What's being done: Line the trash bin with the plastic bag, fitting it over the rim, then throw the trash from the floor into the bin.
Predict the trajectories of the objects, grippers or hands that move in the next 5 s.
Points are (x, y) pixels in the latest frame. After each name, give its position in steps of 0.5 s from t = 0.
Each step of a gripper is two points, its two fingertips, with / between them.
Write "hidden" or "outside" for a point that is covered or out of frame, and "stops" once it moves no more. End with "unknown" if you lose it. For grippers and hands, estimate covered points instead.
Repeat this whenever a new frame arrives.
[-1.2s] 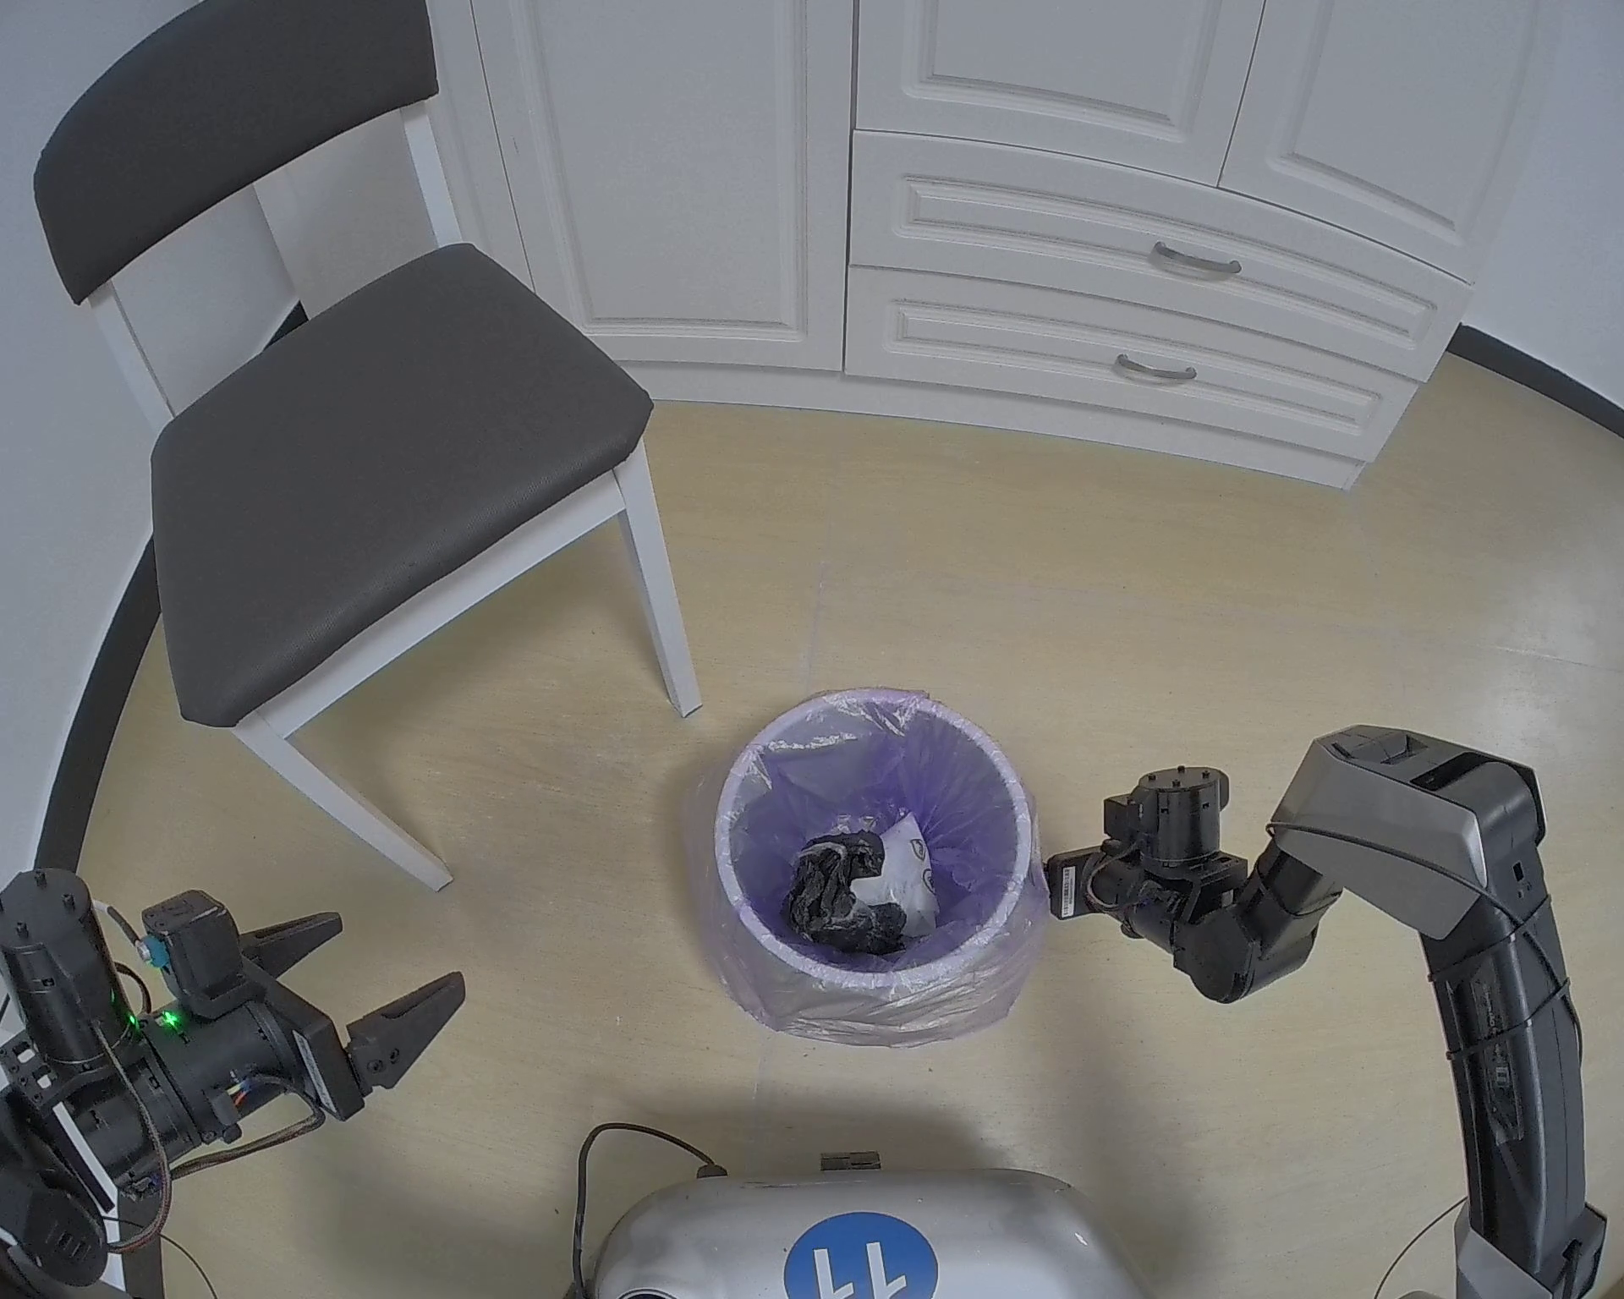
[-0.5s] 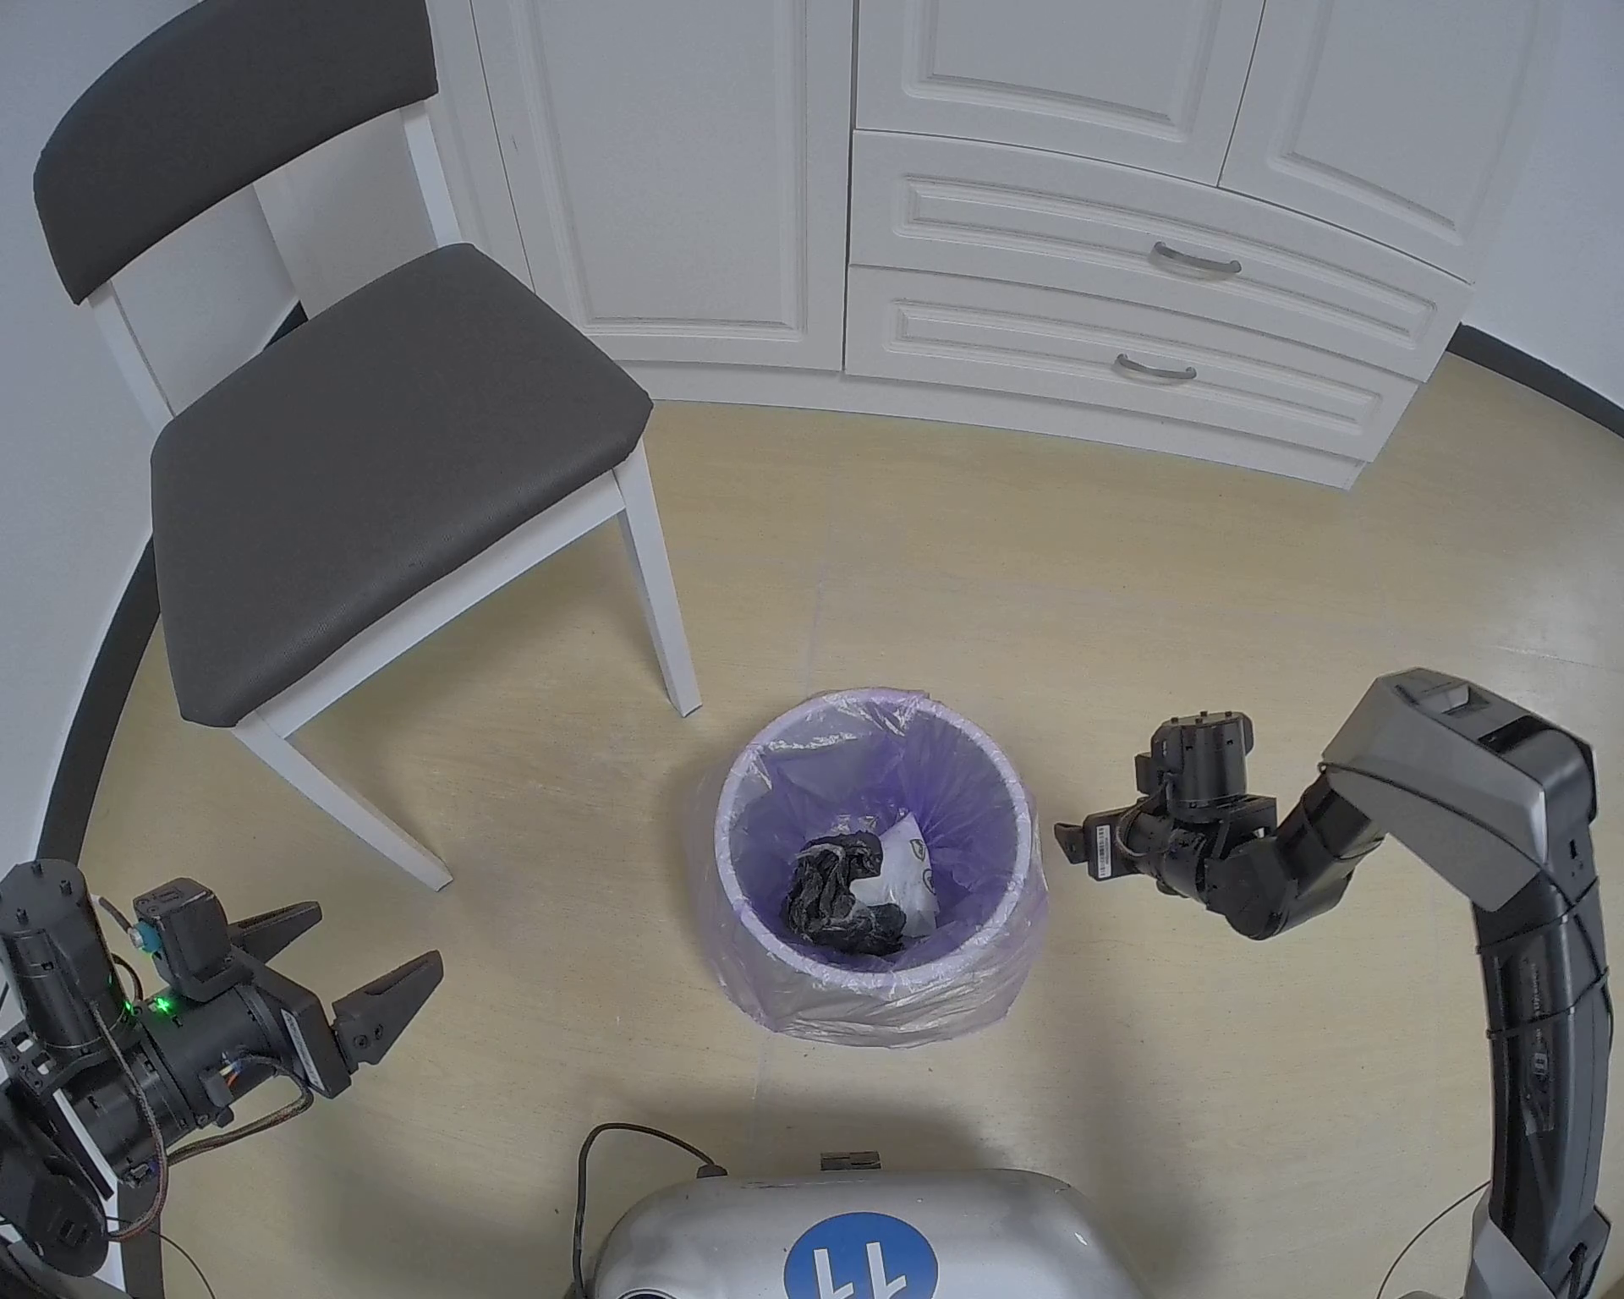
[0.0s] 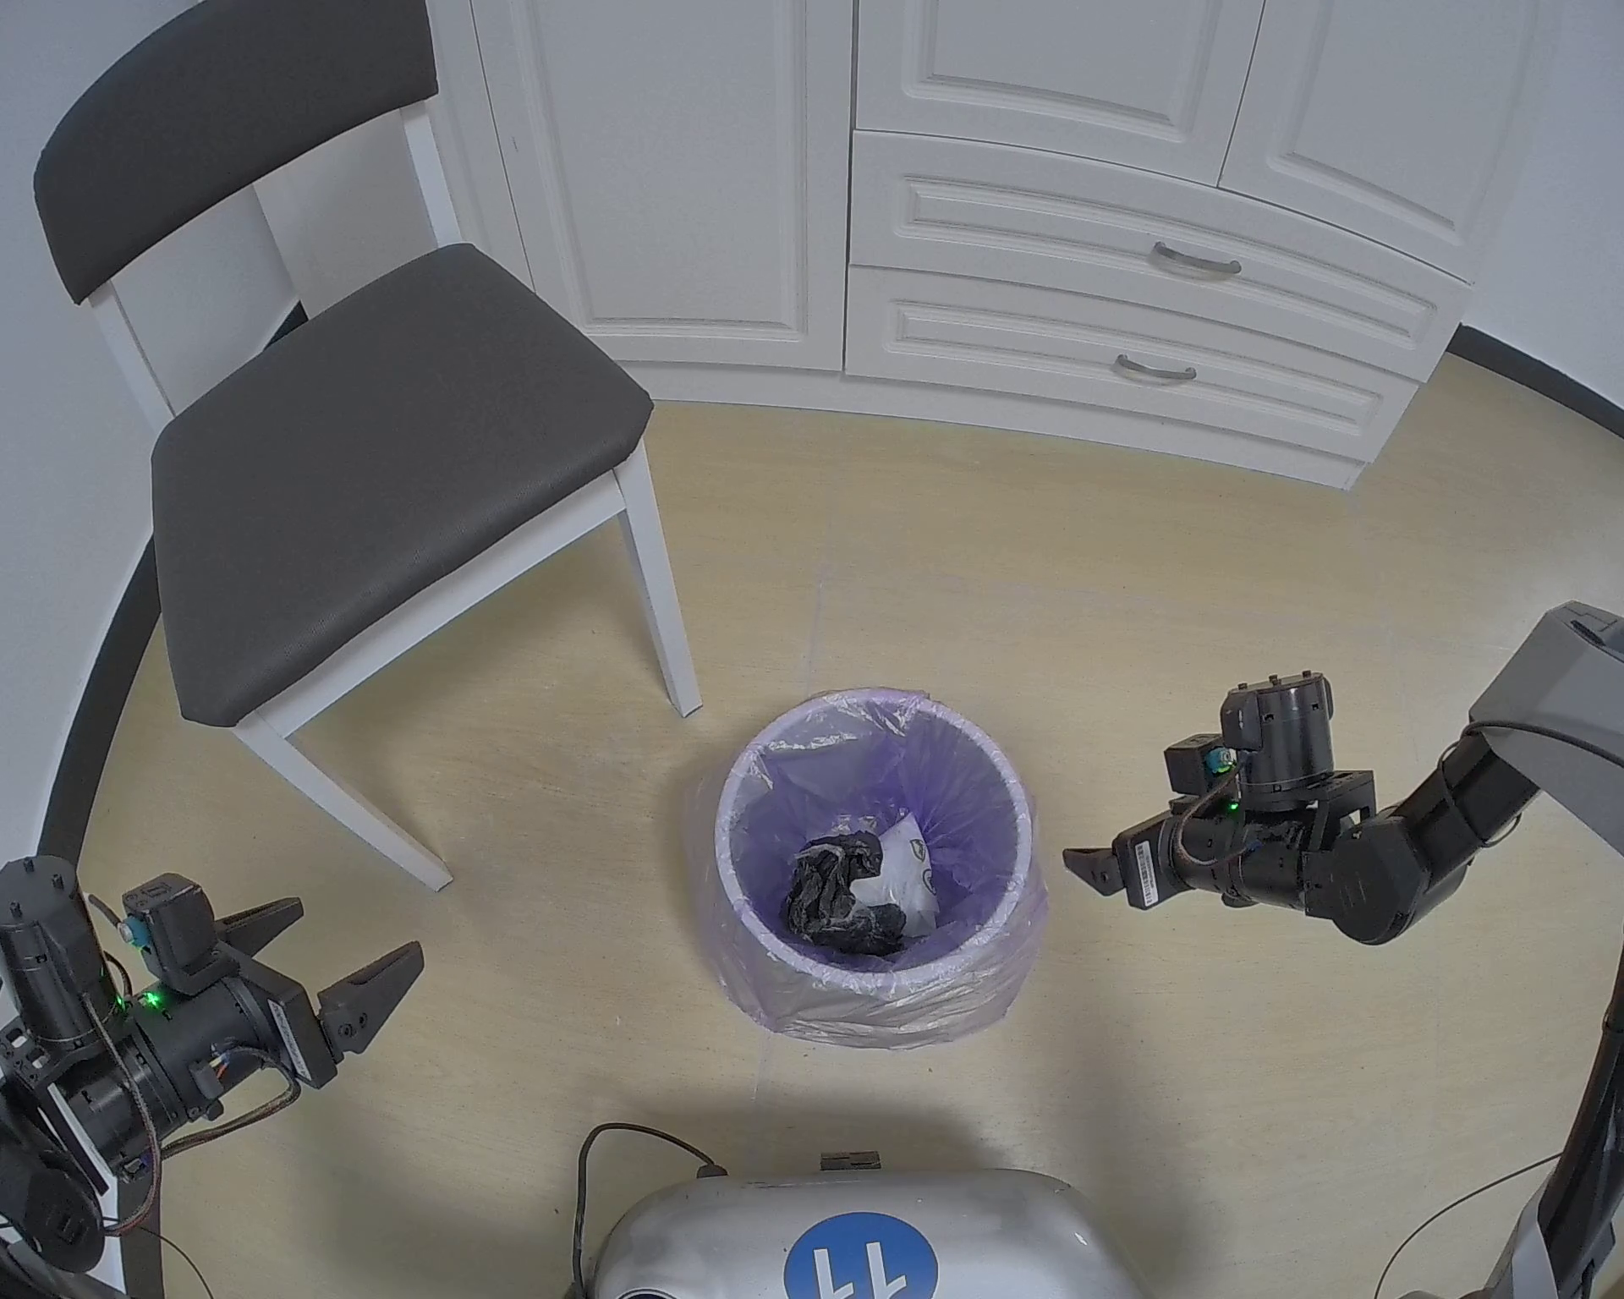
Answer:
robot's left gripper: (298, 907)/(413, 949) (295, 914)/(410, 954) (295, 932)/(410, 973) (292, 950)/(406, 993) (334, 974)/(450, 1024) (421, 902)/(536, 941) (575, 835)/(678, 863) (646, 867)/(741, 893) (647, 847)/(741, 867) (647, 848)/(738, 876) (559, 872)/(656, 902)
robot's right gripper: (1074, 856)/(1174, 809) (1065, 905)/(1155, 861) (1025, 920)/(1116, 890) (1016, 916)/(1108, 896) (1051, 897)/(1142, 874) (1115, 863)/(1211, 839) (1193, 787)/(1290, 770) (1235, 745)/(1329, 733) (1230, 754)/(1325, 739) (1223, 772)/(1319, 749) (1218, 776)/(1315, 751)

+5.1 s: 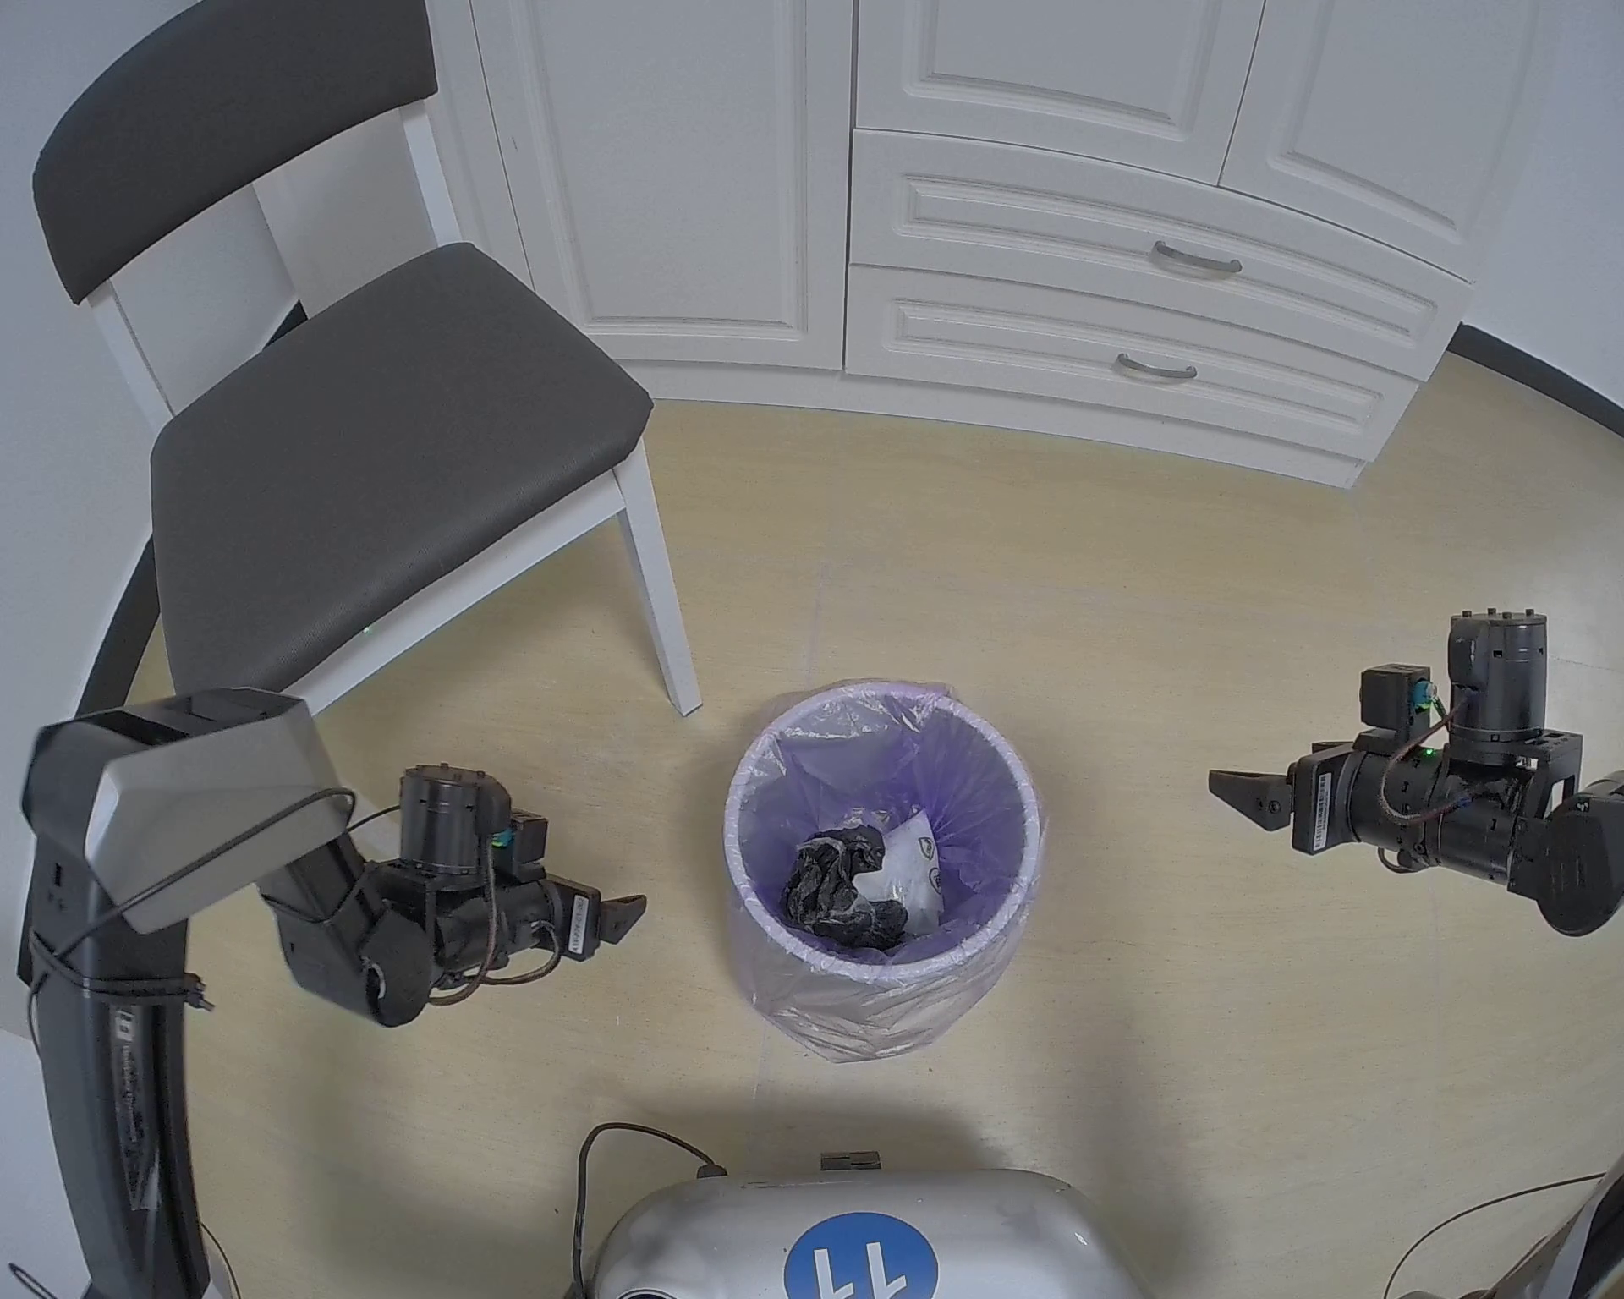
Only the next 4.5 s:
robot's left gripper: (539, 869)/(639, 901) (469, 856)/(589, 910) (357, 856)/(487, 928) (152, 839)/(273, 907) outside/(61, 888) outside/(23, 1032) outside/(63, 1083) (31, 1047)/(133, 1109) (63, 1079)/(174, 1136) (70, 1089)/(183, 1144)
robot's right gripper: (1217, 781)/(1316, 754) (1271, 862)/(1385, 838) (1430, 869)/(1527, 875) outside outside (1600, 1016)/outside (1528, 1091)/(1609, 1030) (1515, 1105)/(1602, 1034) (1510, 1108)/(1598, 1047) (1510, 1108)/(1598, 1046)

